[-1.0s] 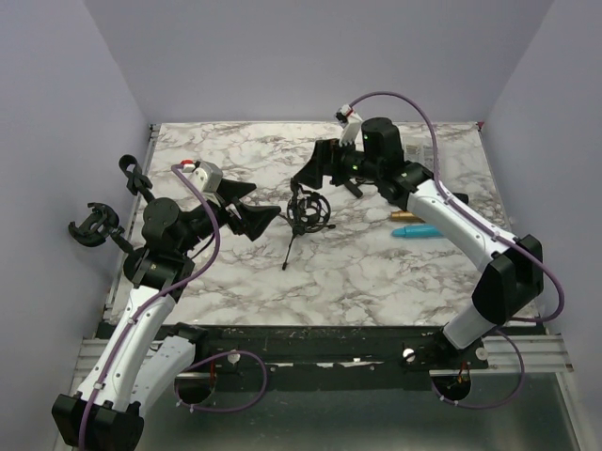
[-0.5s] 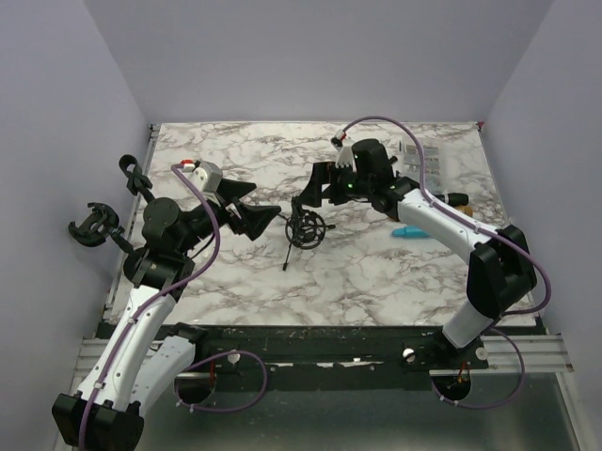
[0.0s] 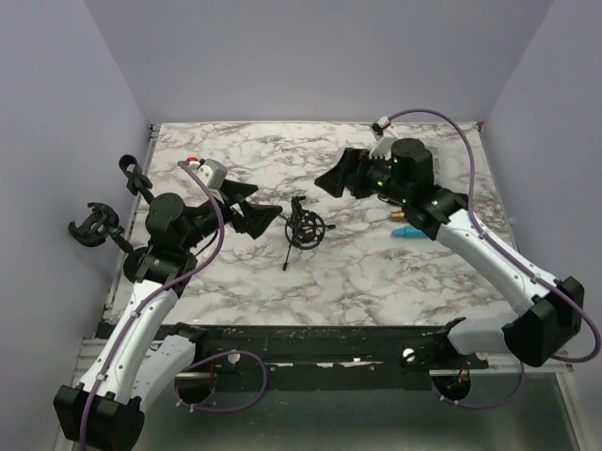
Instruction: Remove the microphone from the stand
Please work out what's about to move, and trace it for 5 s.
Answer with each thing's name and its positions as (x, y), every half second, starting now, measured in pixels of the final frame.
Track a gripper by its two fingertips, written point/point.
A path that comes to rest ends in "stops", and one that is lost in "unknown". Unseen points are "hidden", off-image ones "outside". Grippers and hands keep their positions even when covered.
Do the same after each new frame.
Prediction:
black tripod microphone stand with shock mount: (305, 228) (305, 228) (305, 228) (305, 228) (294, 206) (274, 182) (230, 163) (206, 145) (208, 151) (210, 157) (216, 161)
robot's left gripper: (258, 186)/(281, 206) (238, 182)/(268, 190) (255, 243)/(278, 241) (282, 242)/(298, 242) (293, 238)/(294, 238) (281, 218)/(282, 218) (250, 184)/(251, 183) (221, 168)/(222, 167) (220, 175)/(221, 175) (225, 189)/(229, 185) (216, 200)/(235, 183)
robot's right gripper: (317, 181)/(341, 179) (343, 231)/(368, 233) (356, 240)/(379, 241) (360, 246)/(383, 248) (359, 252)/(383, 255) (358, 254)/(381, 258) (352, 250)/(377, 255) (345, 246)/(371, 251) (342, 239)/(368, 244) (344, 244)/(370, 249) (347, 241)/(372, 245)

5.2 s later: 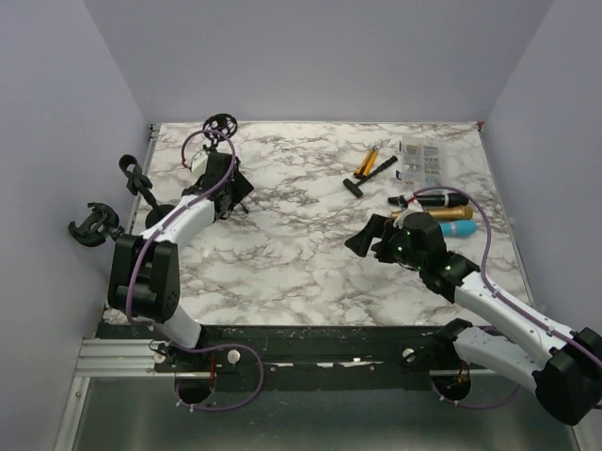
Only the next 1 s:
robot's left gripper: (228, 206)/(247, 189) (242, 195)/(263, 188) (220, 193)/(249, 210)
robot's right gripper: (347, 241)/(372, 246) (366, 232)/(396, 236) (408, 211)/(438, 217)

